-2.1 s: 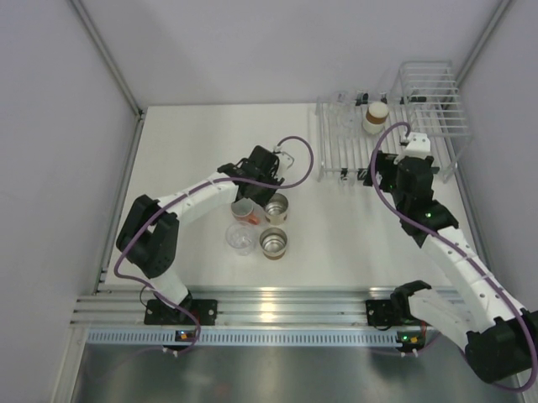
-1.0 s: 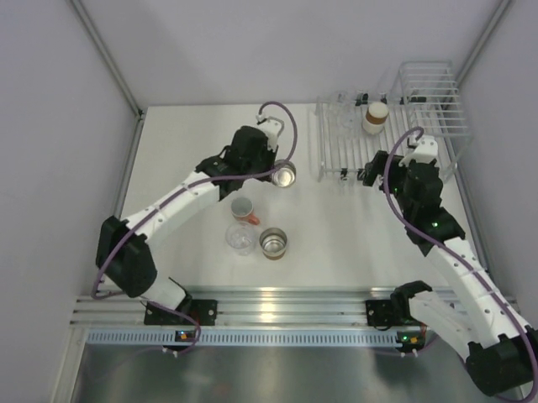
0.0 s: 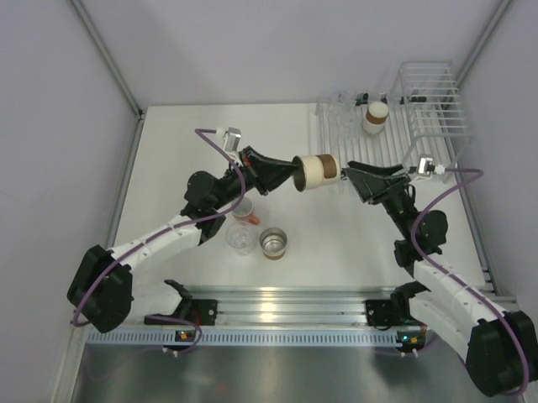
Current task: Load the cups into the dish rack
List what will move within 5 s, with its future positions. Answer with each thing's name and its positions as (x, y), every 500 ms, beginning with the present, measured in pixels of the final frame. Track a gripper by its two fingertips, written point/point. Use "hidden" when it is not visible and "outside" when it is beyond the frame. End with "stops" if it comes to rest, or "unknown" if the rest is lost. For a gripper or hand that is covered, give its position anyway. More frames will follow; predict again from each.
cream cup with brown band: (317, 171) (314, 169) (315, 171) (313, 172) (312, 167) (313, 163) (318, 158) (339, 132) (358, 126) (370, 134) (370, 141)
robot's left gripper: (299, 164)/(299, 164) (300, 162)/(300, 162) (298, 164)/(298, 164) (297, 166)/(297, 166) (297, 163)/(297, 163) (297, 162)/(297, 162) (292, 163)/(299, 174) (272, 162)/(291, 175) (235, 135)/(265, 147) (221, 150)/(249, 159) (221, 151)/(249, 160)
robot's right gripper: (348, 167)/(351, 160) (339, 168)/(337, 161) (339, 172)/(336, 162) (333, 172)/(331, 163) (319, 164)/(316, 159) (319, 162)/(317, 158) (321, 161)/(324, 153) (335, 135)/(350, 131) (354, 101)/(379, 103) (362, 124)/(384, 125) (366, 131)/(386, 131)

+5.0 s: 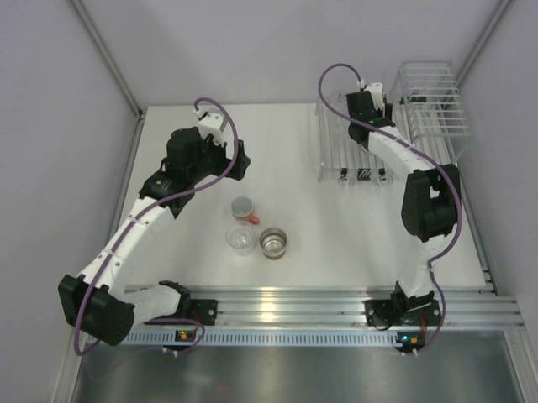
cream cup with brown band: (370, 141) hidden hidden hidden hidden hidden hidden hidden hidden (382, 132) (382, 132)
robot's left gripper: (221, 152)/(249, 160) (221, 152)/(248, 161) (221, 152)/(249, 161) (221, 153)/(249, 161) (221, 153)/(249, 162) (221, 153)/(248, 162) (220, 153)/(248, 161) (216, 153)/(244, 161) (245, 182)/(268, 202) (272, 216)/(286, 240) (269, 224)/(283, 245)
robot's right gripper: (366, 132)/(386, 132) (366, 134)/(385, 134) (371, 129)/(390, 130) (373, 126)/(391, 128) (373, 125)/(391, 128) (367, 124)/(394, 128) (374, 121)/(402, 126) (361, 117)/(392, 121) (343, 140)/(375, 140) (353, 154)/(385, 155) (360, 159)/(393, 160)

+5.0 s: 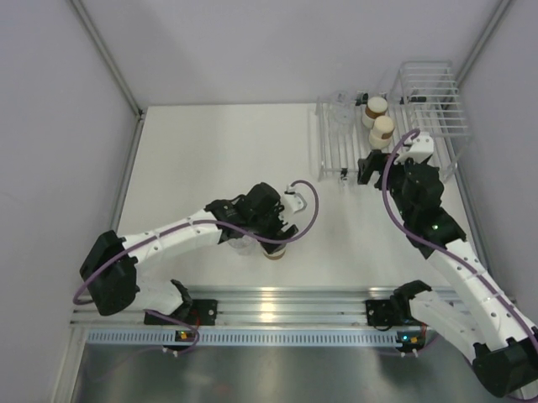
cream cup with brown band: (273, 243) (276, 245) (286, 224) (298, 184) (296, 161) (299, 157) (306, 160) (312, 160) (316, 160) (314, 160) (324, 147)
robot's left gripper: (269, 224)/(283, 245) (270, 230)/(275, 238) (275, 228)/(275, 229) (287, 182)/(288, 182) (285, 156)/(285, 157) (287, 149)/(287, 149) (292, 151)/(292, 152) (300, 151)/(300, 151) (303, 152)/(303, 152) (303, 152)/(303, 152) (294, 152)/(300, 162)
robot's right gripper: (360, 159)/(393, 160) (363, 162)/(396, 162) (367, 164)/(401, 165) (361, 165)/(393, 165) (343, 165)/(357, 159) (332, 160)/(332, 160) (336, 154)/(333, 151) (328, 149)/(323, 144) (313, 156)/(308, 150) (310, 156)/(307, 151) (319, 156)/(320, 146)

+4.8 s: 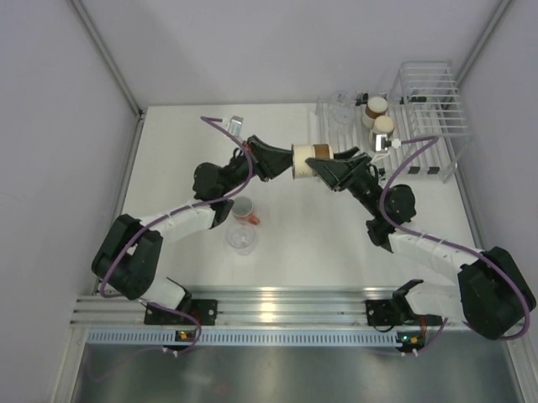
cream cup with brown band: (313, 161) (337, 129) (359, 126) (363, 144) (366, 149) (369, 152) (374, 154) (376, 154) (377, 154) stops
robot's left gripper: (302, 154)/(302, 154) (281, 152)/(294, 165) (235, 147)/(263, 160) (231, 152)/(259, 165) stops
robot's right gripper: (308, 157)/(306, 152) (331, 140)/(337, 127) (347, 107)/(369, 108) (352, 138)/(373, 142) (359, 142)/(380, 145) (360, 150)/(381, 153) (368, 150)/(389, 153) (369, 151)/(390, 155) (366, 151)/(394, 155) (372, 135)/(402, 141) (366, 120)/(397, 125)

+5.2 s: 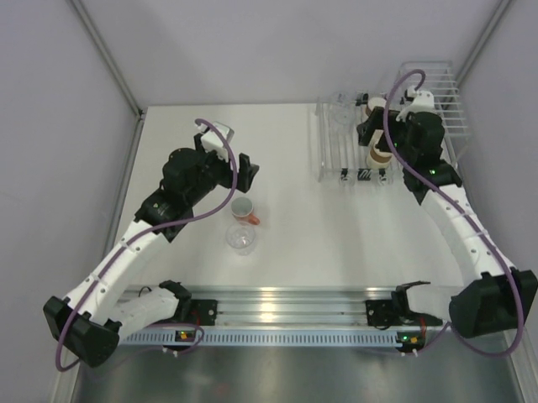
small orange mug: (245, 211) (245, 211) (245, 211) (245, 211) (245, 211) (246, 208) (255, 194) (283, 177) (302, 173) stops
robot's left gripper: (229, 153)/(257, 166) (236, 177)/(262, 191) (236, 193)/(261, 204) (241, 206)/(265, 216) (254, 213)/(255, 213) (254, 211)/(255, 212) (262, 191)/(263, 192) (287, 176)/(289, 176) (298, 172)/(298, 173) stops
robot's right gripper: (359, 126)/(390, 130) (357, 148)/(386, 147) (357, 157)/(386, 157) (358, 159)/(386, 159) (358, 161)/(386, 161) (358, 161)/(386, 161) (356, 162)/(384, 162) (341, 163)/(359, 163) (331, 160)/(342, 155) (304, 165)/(312, 160) (296, 163)/(300, 160)

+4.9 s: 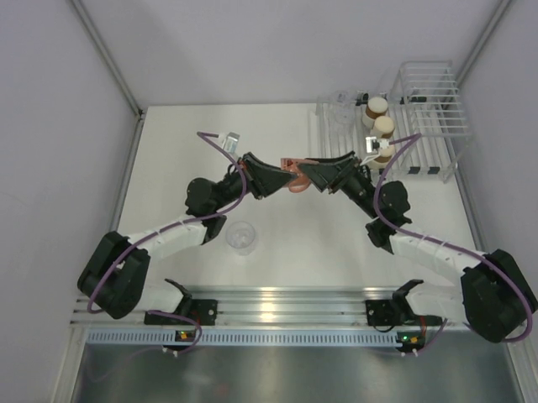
small orange mug: (299, 172) (296, 170) (296, 171) (297, 173) (298, 173) (311, 167) (330, 128) (333, 141) (334, 156) (334, 148) (334, 151)
robot's left gripper: (296, 172)/(296, 173) (293, 170)/(293, 171) (292, 169)/(293, 172) (291, 170)/(293, 175) (288, 173)/(292, 178) (284, 177)/(288, 182) (264, 166)/(273, 169) (223, 140)/(239, 144) (217, 155)/(233, 159) (213, 154)/(230, 158) (213, 154)/(230, 158)
robot's right gripper: (299, 163)/(304, 159) (295, 160)/(297, 159) (294, 161)/(299, 159) (294, 163)/(302, 162) (297, 161)/(306, 161) (312, 154)/(322, 155) (333, 113)/(351, 114) (333, 136)/(352, 135) (332, 146)/(349, 144) (331, 137)/(348, 136) (332, 142)/(349, 140)

